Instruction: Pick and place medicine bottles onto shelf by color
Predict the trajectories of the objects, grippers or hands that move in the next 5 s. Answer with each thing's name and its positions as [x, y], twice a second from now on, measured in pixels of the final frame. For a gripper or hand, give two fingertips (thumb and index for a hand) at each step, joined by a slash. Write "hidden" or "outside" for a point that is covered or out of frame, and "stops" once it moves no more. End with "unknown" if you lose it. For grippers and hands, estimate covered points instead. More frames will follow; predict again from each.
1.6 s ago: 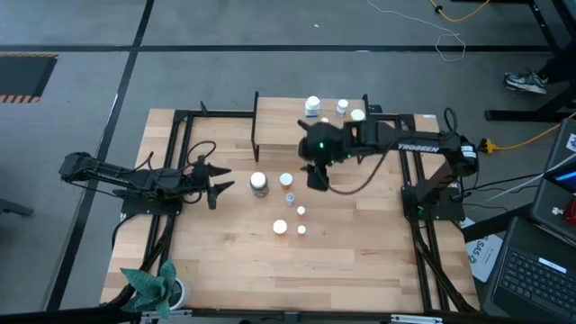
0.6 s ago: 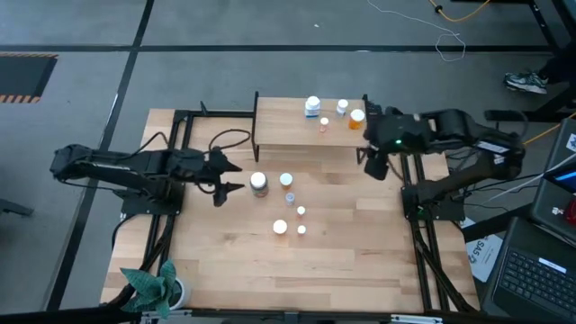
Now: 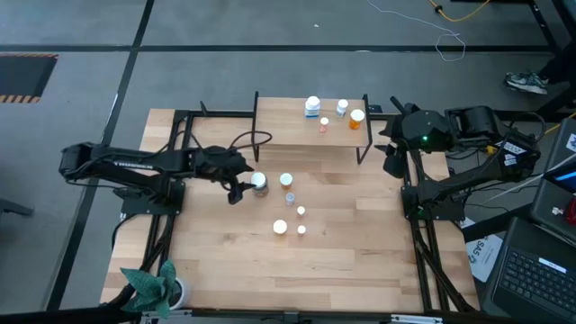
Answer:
large gray bottle with white cap: [259, 184] [259, 184] [259, 184] [259, 184] [259, 184] [260, 184] [263, 183] [269, 170] [273, 126] [269, 111] [267, 102]
robot's left gripper: [254, 171]/[256, 185] [259, 170]/[262, 184] [261, 164]/[265, 178] [260, 165]/[265, 182] [256, 170]/[260, 188] [259, 172]/[263, 189] [261, 173]/[265, 187] [267, 167]/[270, 178] [267, 106]/[273, 118] [264, 94]/[270, 103] [262, 89]/[272, 101]

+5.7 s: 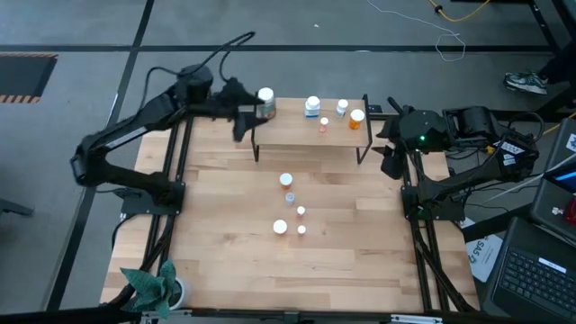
robot's left gripper: [264, 103]/[267, 119] [234, 145]/[234, 161] [215, 177]/[214, 193] [211, 189]/[211, 200] [204, 198]/[205, 201] [215, 191]/[215, 196] [232, 198]/[231, 203] [234, 198]/[233, 203] [231, 197]/[230, 202] [228, 203]/[227, 208] [230, 196]/[229, 201]
robot's right gripper: [372, 150]/[376, 138] [331, 166]/[334, 155] [305, 182]/[307, 172] [298, 181]/[300, 170] [294, 180]/[297, 170] [294, 180]/[296, 169] [293, 180]/[295, 169] [293, 180]/[295, 169] [291, 179]/[293, 169] [294, 185]/[296, 175] [290, 188]/[291, 178]

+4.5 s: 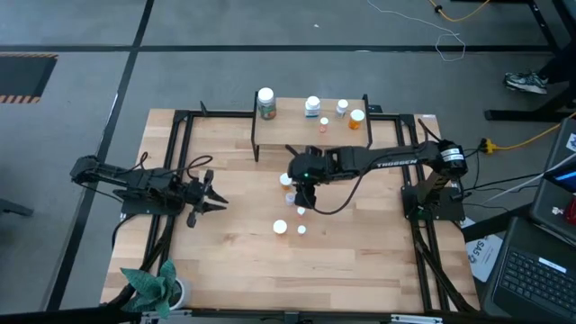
orange pill bottle with white cap: [286, 182] [286, 182] [286, 182] [286, 182] [286, 182] [286, 182] [286, 182] hidden hidden [314, 191] hidden
robot's left gripper: [228, 203]/[227, 208] [230, 196]/[229, 201] [230, 190]/[230, 195] stops
robot's right gripper: [294, 185]/[296, 175] [290, 188]/[291, 178] [282, 188]/[284, 173] [282, 188]/[285, 174] [283, 187]/[286, 173] [283, 186]/[287, 172] [284, 184]/[291, 171] [289, 176]/[300, 168] [291, 178]/[302, 169] [312, 184]/[322, 174] [323, 183]/[335, 175]

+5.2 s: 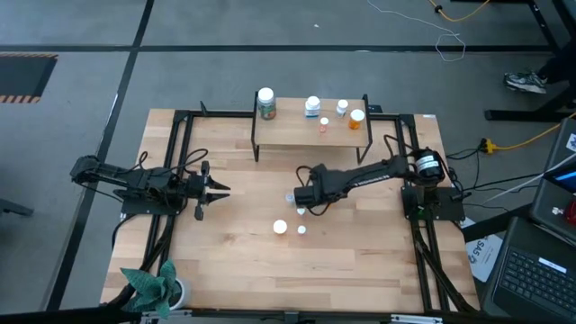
orange pill bottle with white cap: hidden hidden hidden hidden hidden [321, 188] hidden hidden [276, 132] stops
passerby's hand: outside outside outside outside outside outside outside outside [104, 143]/[107, 153] [156, 18]/[156, 28] [180, 4]/[176, 11]
robot's right gripper: [322, 189]/[335, 183] [316, 190]/[331, 187] [321, 190]/[335, 187] [315, 189]/[329, 185] [316, 189]/[328, 184] [318, 188]/[326, 185] [306, 177]/[312, 172] [286, 146]/[293, 140] [269, 131]/[277, 126] [273, 128]/[280, 124] [272, 126]/[280, 121]

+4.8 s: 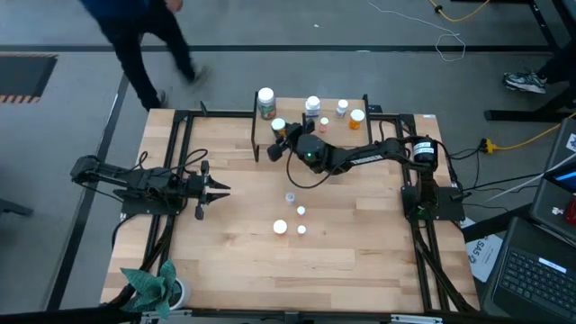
robot's right gripper: [273, 126]/[280, 121] [271, 127]/[282, 119] [263, 122]/[276, 112] [289, 123]/[305, 114] [293, 157]/[311, 146] [300, 154]/[320, 144] [260, 180]/[272, 161] [288, 202]/[298, 187] [324, 190]/[334, 175] [338, 174]/[346, 159] [313, 202]/[315, 188]

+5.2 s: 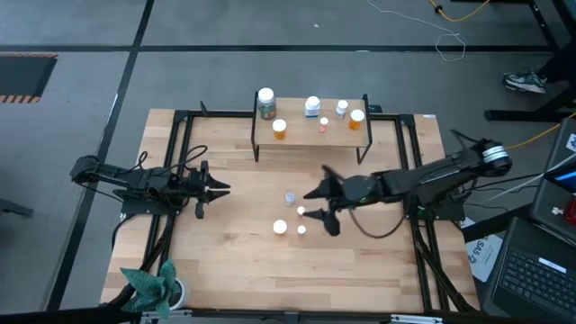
robot's right gripper: [303, 213]/[304, 198] [299, 216]/[302, 201] [299, 219]/[302, 205] [299, 216]/[303, 202] [298, 216]/[302, 202] [298, 215]/[301, 204] [299, 213]/[301, 207] [299, 200]/[301, 194] [298, 142]/[303, 136] [307, 116]/[312, 112] [321, 99]/[327, 95]

